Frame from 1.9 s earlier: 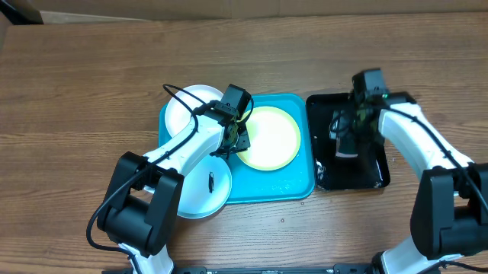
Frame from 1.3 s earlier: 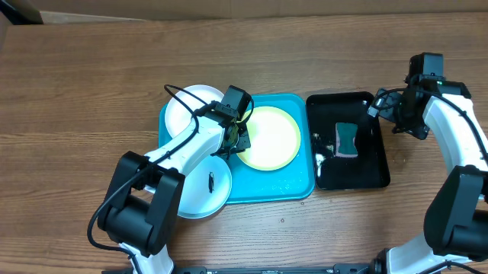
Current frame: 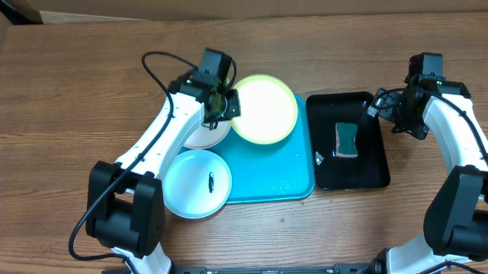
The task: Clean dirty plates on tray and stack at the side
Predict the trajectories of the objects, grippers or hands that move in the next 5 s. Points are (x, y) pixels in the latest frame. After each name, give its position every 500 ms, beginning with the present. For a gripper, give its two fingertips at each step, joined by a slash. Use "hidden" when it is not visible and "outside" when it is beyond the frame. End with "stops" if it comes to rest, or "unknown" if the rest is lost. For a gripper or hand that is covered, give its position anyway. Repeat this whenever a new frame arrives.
yellow plate: (263, 109) (288, 92) (316, 92) (341, 84) (343, 81) (315, 84) (243, 77) (117, 90) (112, 115) (117, 116) (117, 116)
robot's left gripper: (228, 112)/(228, 112) (251, 93)/(252, 93) (280, 90)/(280, 90) (307, 81)/(307, 81) (314, 78)/(314, 78) (293, 93)/(293, 93) (194, 86)/(195, 86) (79, 120)/(79, 120) (91, 141)/(91, 141) (97, 148)/(108, 133) (140, 120)/(153, 112)

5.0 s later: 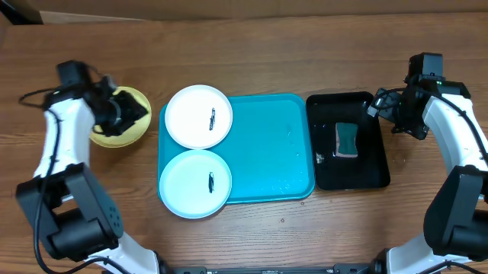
light blue plate: (195, 183) (195, 183) (195, 183) (195, 183) (195, 183) (195, 183) (202, 184) (209, 184) (223, 178) (250, 161) (260, 150)
robot's left gripper: (137, 121)/(149, 112) (170, 136)/(177, 133) (167, 169)/(178, 167) (161, 195)/(173, 189) (160, 188)/(172, 182) (152, 181)/(167, 174) (154, 195)/(168, 188) (166, 198)/(166, 198) (188, 190)/(188, 190) (219, 172)/(219, 172) (226, 166)/(228, 165)

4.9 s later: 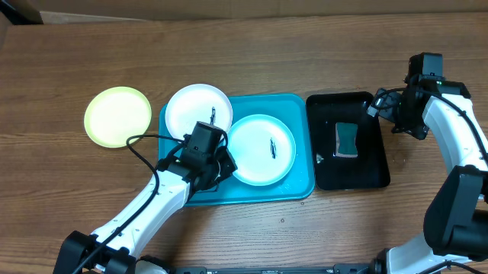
robot's left gripper: (228, 166)/(228, 166) (214, 159)/(227, 153) (210, 155)/(222, 152) (220, 161)/(226, 159) (221, 164)/(224, 163) (226, 167)/(231, 165) stops
robot's right gripper: (374, 112)/(408, 128) (374, 112)/(408, 128) (374, 112)/(408, 128) (374, 112)/(408, 128) (374, 112)/(408, 128) (370, 105)/(403, 121) (341, 122)/(365, 133) (332, 137)/(361, 140) (337, 139)/(364, 142) (336, 147)/(366, 150) (339, 144)/(361, 146)

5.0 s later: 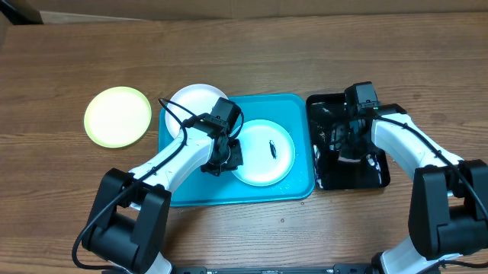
green sponge: (349, 145) (345, 142) (345, 141) (344, 141) (344, 141) (344, 142) (344, 142) (344, 142) (344, 141) (345, 136) (344, 135)
robot's right gripper: (339, 144)/(361, 146) (345, 140)/(350, 141) (331, 135)/(359, 138) (340, 133)/(348, 134) (336, 144)/(357, 146) (337, 142)/(356, 144) (341, 142)/(353, 143) (343, 142)/(350, 142) (345, 141)/(345, 141) (346, 136)/(346, 136) (347, 134)/(347, 134)

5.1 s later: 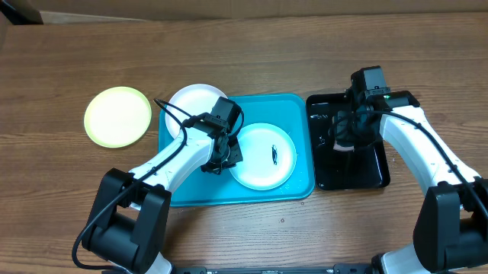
green sponge: (344, 135) (343, 136) (344, 141) (321, 120) (292, 129) (280, 135) (278, 139) (275, 143) (271, 144) (275, 134) (323, 134)
robot's right gripper: (346, 134)/(346, 134) (345, 136)/(345, 136) (346, 140)/(346, 140) (322, 121)/(322, 121) (283, 133)/(283, 133) (281, 133)/(281, 133) (280, 136)/(280, 136) (279, 143)/(279, 143) (261, 156)/(261, 156) (271, 141)/(271, 141) (330, 133)/(330, 133)

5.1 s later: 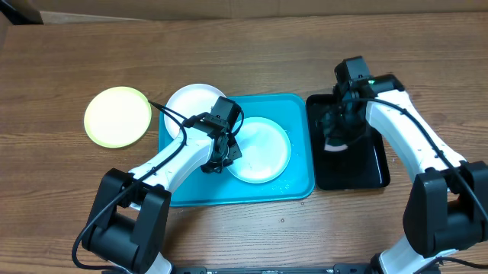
light blue plate: (257, 150) (257, 150) (257, 150) (257, 150) (255, 152) (266, 141) (277, 131) (277, 126) (265, 121) (244, 108) (254, 109)
robot's left gripper: (223, 161)/(223, 161) (217, 164)/(229, 159) (216, 165)/(230, 159) (218, 168)/(225, 165) (221, 162)/(222, 162) (234, 145)/(234, 145) (248, 133)/(248, 133) (247, 132)/(247, 132) (227, 132)/(227, 132) (207, 113)/(207, 113) (218, 114)/(218, 114)
robot's right gripper: (338, 135)/(338, 135) (331, 140)/(361, 141) (347, 116)/(378, 126) (366, 112)/(397, 129) stops

